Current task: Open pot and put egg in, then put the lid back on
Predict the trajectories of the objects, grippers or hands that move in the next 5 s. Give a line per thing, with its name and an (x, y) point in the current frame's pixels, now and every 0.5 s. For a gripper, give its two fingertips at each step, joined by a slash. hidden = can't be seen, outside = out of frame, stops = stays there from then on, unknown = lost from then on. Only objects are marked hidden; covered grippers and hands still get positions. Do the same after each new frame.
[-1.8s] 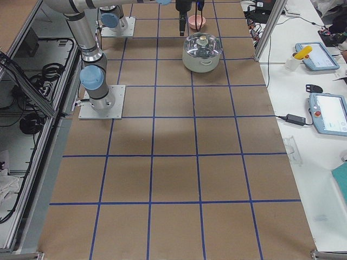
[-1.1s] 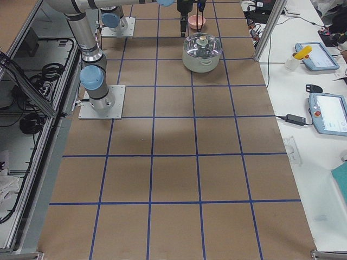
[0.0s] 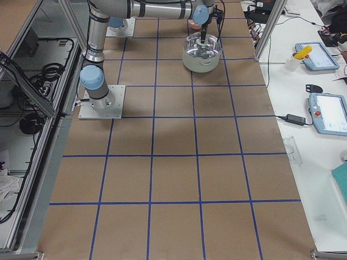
glass pot lid: (202, 44) (202, 44) (202, 44) (199, 42) (193, 38) (187, 34) (181, 33) (175, 32) stops
robot's left gripper: (197, 6)/(201, 12) (196, 11)/(200, 17) (197, 13)/(201, 19) (197, 16)/(200, 22) (196, 19)/(198, 25) (196, 20)/(197, 26) (195, 19)/(197, 26) (195, 20)/(198, 27) (194, 22)/(198, 28) (193, 24)/(198, 30) (194, 26)/(197, 30)
robot's right gripper: (204, 35)/(203, 44) (206, 38)/(204, 47) (205, 40)/(204, 47) (205, 40)/(205, 44) (203, 31)/(203, 36) (190, 26)/(189, 32) (179, 24)/(178, 30) stops

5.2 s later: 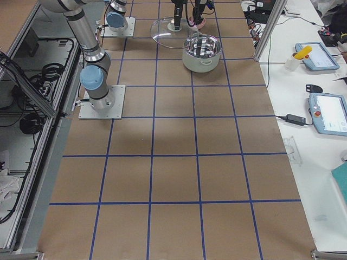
glass pot lid: (175, 32) (175, 32) (174, 32) (174, 32) (174, 32) (173, 32) (173, 32) (173, 32) (173, 32) (176, 33) (191, 34)
brown egg: (197, 23) (197, 23) (197, 23) hidden hidden hidden (205, 34) (203, 40) (201, 46) (199, 51) (202, 49)
robot's left gripper: (194, 26)/(197, 30) (195, 26)/(197, 29) (196, 22)/(198, 25) (195, 8)/(197, 11) (201, 4)/(203, 7) (206, 14)/(208, 17) (204, 32)/(206, 35) (201, 42)/(202, 46) (199, 45)/(200, 48) (196, 31)/(197, 36) (190, 0)/(194, 5)
robot's right gripper: (178, 25)/(177, 31) (178, 25)/(177, 31) (178, 25)/(177, 31) (178, 25)/(177, 31) (177, 25)/(176, 31) (177, 25)/(176, 31) (177, 25)/(176, 31) (177, 25)/(176, 31) (176, 25)/(175, 31) (177, 25)/(176, 31) (186, 27)/(185, 33)

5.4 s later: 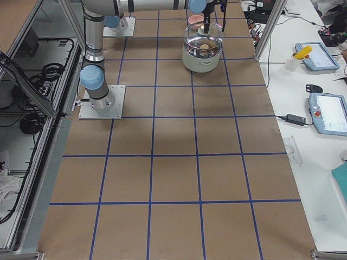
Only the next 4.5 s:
glass pot lid: (204, 36) (204, 40) (204, 43) stops
robot's right gripper: (205, 29)/(205, 34) (208, 35)/(208, 40) (207, 38)/(207, 43) (206, 40)/(206, 44) (205, 40)/(205, 45) (205, 40)/(205, 45) (204, 41)/(204, 46) (204, 39)/(204, 46) (203, 27)/(203, 37) (189, 27)/(187, 37)

